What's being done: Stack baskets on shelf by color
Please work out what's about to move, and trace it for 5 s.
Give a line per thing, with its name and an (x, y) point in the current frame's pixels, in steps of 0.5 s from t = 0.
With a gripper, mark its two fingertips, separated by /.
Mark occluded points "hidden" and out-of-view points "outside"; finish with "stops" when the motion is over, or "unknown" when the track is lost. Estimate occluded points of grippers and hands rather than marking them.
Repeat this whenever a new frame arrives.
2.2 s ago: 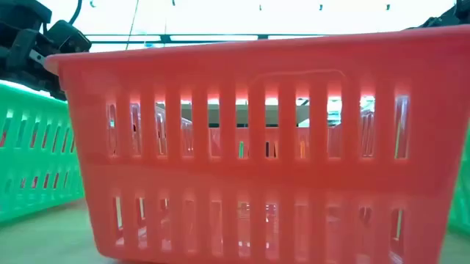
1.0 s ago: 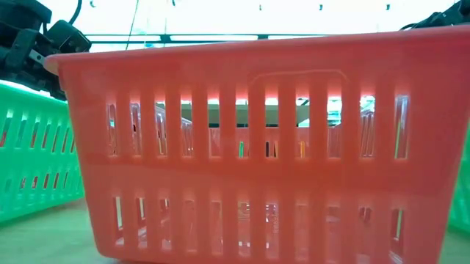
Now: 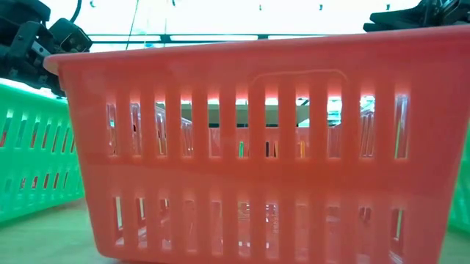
red plastic basket: (59, 158) (59, 158) (59, 158) (59, 158) (59, 158) (59, 158) (59, 158) (59, 158) (59, 158) (61, 158) (79, 146)
robot's left gripper: (122, 89)/(121, 88) (122, 90)/(121, 89) (122, 90)/(121, 89) (122, 90)/(121, 89) (125, 66)/(123, 65) (132, 59)/(122, 52) (126, 56)/(100, 45) (95, 104)/(63, 94) (122, 122)/(107, 123) (117, 157)/(99, 160) (114, 166)/(113, 166)
robot's right gripper: (370, 7)/(364, 16) (370, 7)/(364, 16) (370, 7)/(364, 16) (370, 7)/(364, 16) (371, 5)/(364, 16) (371, 3)/(364, 15) outside outside/(367, 1) outside/(365, 6) (365, 3)/(362, 11) (365, 3)/(362, 11)

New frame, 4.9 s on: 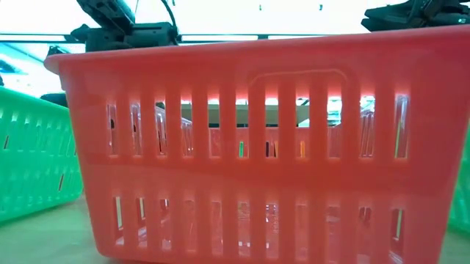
red plastic basket: (70, 158) (116, 101) (155, 67) (165, 73) (165, 81) (165, 90) stops
robot's left gripper: (106, 171)/(105, 171) (135, 109)/(135, 109) (173, 60)/(173, 60) (178, 85)/(178, 85) (174, 102)/(173, 102) (175, 98)/(172, 100) (176, 93)/(172, 96) (175, 75)/(171, 76) (199, 65)/(188, 63) (196, 133)/(182, 132) (202, 165)/(191, 168)
robot's right gripper: (365, 3)/(362, 11) (365, 3)/(362, 12) (365, 5)/(362, 13) (363, 8)/(361, 16) (361, 15)/(359, 23) (361, 16)/(359, 23) (361, 16)/(359, 23) (360, 18)/(358, 25) (359, 20)/(357, 28) stops

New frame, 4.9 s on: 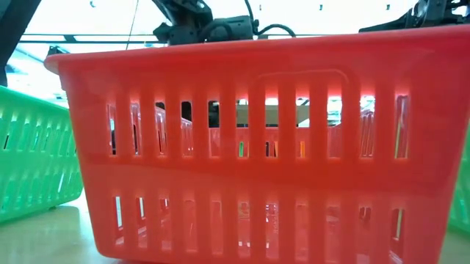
green plastic basket: (238, 156) (239, 131) (238, 62) (233, 77) (230, 89) stops
robot's left gripper: (203, 165)/(188, 168) (207, 136)/(207, 136) (227, 57)/(227, 57) (220, 68)/(220, 68) (216, 92)/(216, 92) (219, 92)/(218, 92) (227, 68)/(226, 68) (247, 18)/(246, 15) outside outside outside
robot's right gripper: (359, 23)/(357, 30) (359, 23)/(357, 30) (359, 23)/(357, 30) (359, 23)/(357, 30) (359, 23)/(357, 30) (359, 23)/(357, 30) (353, 55)/(353, 59) (335, 77)/(336, 80) (310, 106)/(312, 107) (308, 126)/(311, 126) (303, 81)/(304, 84)

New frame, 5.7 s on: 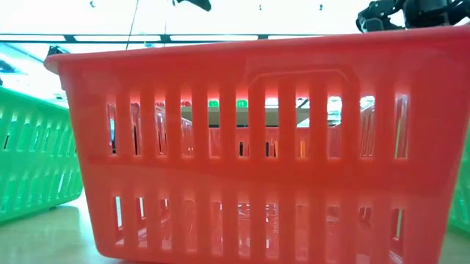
orange plastic basket: (304, 155) (304, 155) (304, 155) (304, 155) (304, 155) (311, 141) hidden hidden (287, 82) (286, 90) (286, 92)
robot's left gripper: (208, 9)/(208, 8) (157, 28)/(157, 28) (142, 57)/(141, 56) (129, 70)/(128, 69) (120, 65)/(118, 65) (119, 66)/(117, 65) (121, 67)/(120, 66) (121, 67)/(120, 66) (121, 67)/(120, 66) (118, 73)/(117, 73) (118, 73)/(117, 73)
robot's right gripper: (314, 56)/(314, 60) (289, 22)/(290, 28) (294, 50)/(293, 57) (320, 113)/(318, 112) (311, 140)/(308, 142) (314, 139)/(313, 139) (285, 53)/(284, 53) (286, 56)/(286, 56) (282, 80)/(282, 80) (278, 89)/(277, 88) (280, 90)/(279, 89)

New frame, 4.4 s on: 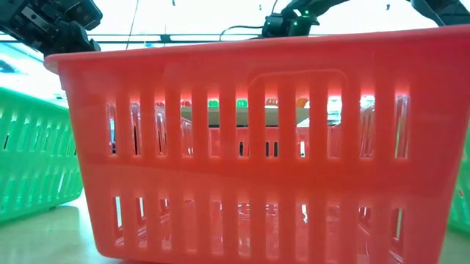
robot's left gripper: (118, 73)/(117, 73) (118, 73)/(117, 73) (118, 73)/(118, 73) (119, 74)/(117, 73) (99, 31)/(94, 26) outside outside outside outside outside outside
robot's right gripper: (281, 90)/(280, 89) (278, 89)/(277, 88) (280, 61)/(280, 62) (295, 21)/(293, 31) outside/(333, 13) outside outside outside outside outside/(449, 19) outside

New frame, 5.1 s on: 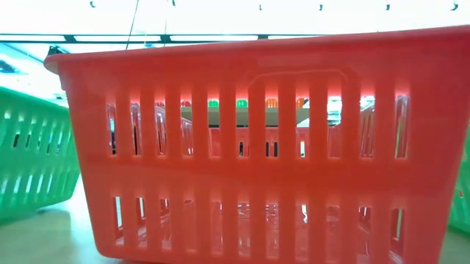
green plastic basket: (16, 154) (46, 125) (127, 84) (221, 42) hidden hidden hidden (231, 83) stops
robot's left gripper: outside outside (158, 34)/(158, 34) (223, 34)/(223, 34) (224, 62)/(224, 62) (227, 68)/(227, 68) (225, 70)/(225, 70) (224, 77)/(224, 77) stops

